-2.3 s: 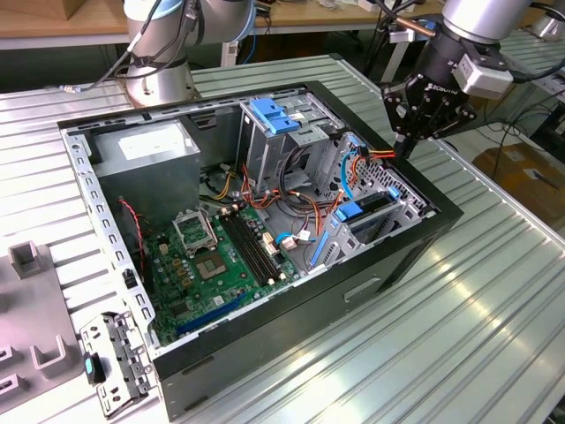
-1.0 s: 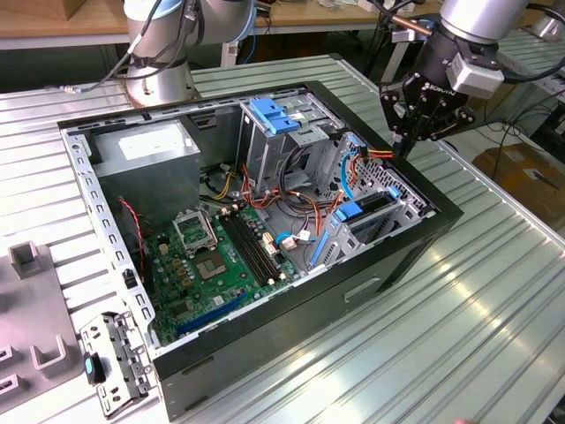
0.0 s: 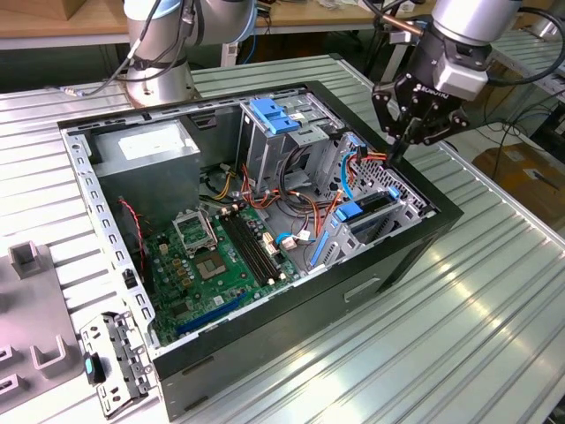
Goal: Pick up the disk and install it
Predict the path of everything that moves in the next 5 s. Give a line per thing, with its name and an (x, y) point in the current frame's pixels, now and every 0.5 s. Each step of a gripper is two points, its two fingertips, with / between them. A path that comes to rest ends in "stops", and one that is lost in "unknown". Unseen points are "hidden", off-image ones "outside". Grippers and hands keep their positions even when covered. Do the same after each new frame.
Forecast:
gripper: (392, 154)/(396, 156) (392, 155)/(396, 156) (391, 155)/(396, 157) (391, 156)/(395, 158) (391, 156)/(395, 158) (391, 156)/(395, 159) (391, 156)/(395, 159) (391, 156)/(395, 159) (391, 157)/(394, 160) (389, 158)/(392, 161) (382, 161)/(385, 164)

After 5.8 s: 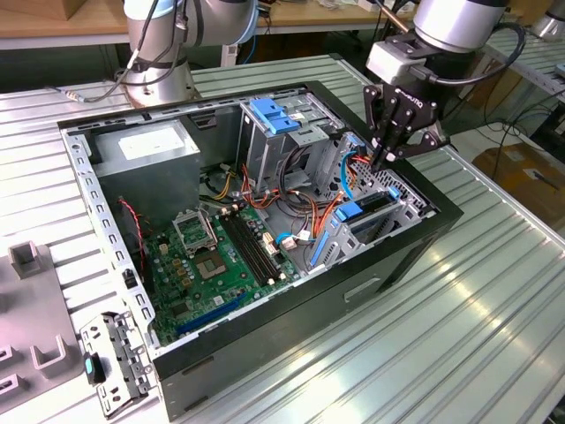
multicoloured SATA power cable: (360, 159) (363, 162) (367, 166) (369, 168) (370, 169) (370, 169) (372, 171) (372, 172) (370, 173) (365, 173) (362, 174)
gripper: (378, 163)/(381, 165) (383, 168)/(386, 171) (387, 172)/(391, 175) (390, 175)/(393, 178) (390, 175)/(393, 178) (390, 175)/(393, 178) (391, 175)/(394, 179) (393, 179)/(396, 182) (389, 180)/(392, 183) (384, 180)/(387, 183) (379, 181)/(382, 184)

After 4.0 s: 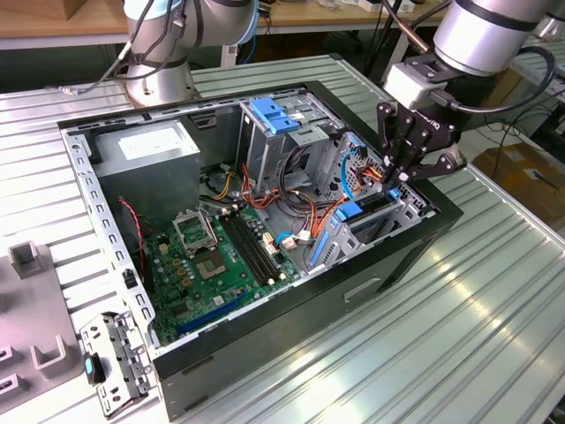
gripper: (389, 180)/(392, 183) (384, 180)/(387, 183) (379, 181)/(382, 184) (378, 183)/(381, 186) stops

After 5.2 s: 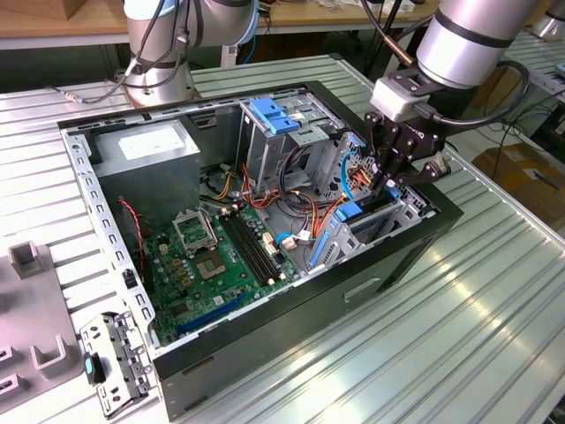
gripper: (379, 186)/(382, 189) (380, 187)/(383, 190) (378, 189)/(381, 192) (377, 190)/(380, 193) (377, 186)/(383, 192) (380, 179)/(387, 185) (382, 175)/(389, 182) (386, 179)/(386, 179) stops

